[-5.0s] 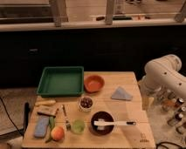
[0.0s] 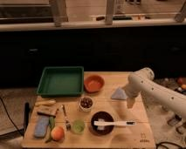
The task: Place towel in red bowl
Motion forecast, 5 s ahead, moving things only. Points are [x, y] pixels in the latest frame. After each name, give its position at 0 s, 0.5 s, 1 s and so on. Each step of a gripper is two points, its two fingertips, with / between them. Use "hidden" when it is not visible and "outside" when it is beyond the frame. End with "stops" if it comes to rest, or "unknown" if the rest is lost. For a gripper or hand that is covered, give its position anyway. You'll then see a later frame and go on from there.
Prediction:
robot's right gripper: [127, 107]/[121, 90] [127, 107]/[120, 90] [128, 106]/[121, 90] [129, 106]/[122, 90] [130, 106]/[122, 90] [131, 106]/[123, 91] [132, 107]/[124, 91] [133, 107]/[124, 91] [134, 107]/[125, 92] [135, 107]/[125, 92] [135, 108]/[125, 93]

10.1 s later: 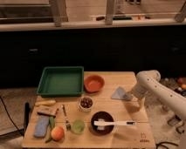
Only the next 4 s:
robot's right gripper: [138, 107]/[124, 95] [138, 107]/[124, 95] [138, 107]/[124, 95] [138, 107]/[123, 96] [138, 107]/[123, 96] [138, 108]/[123, 97] [139, 109]/[124, 98] stops

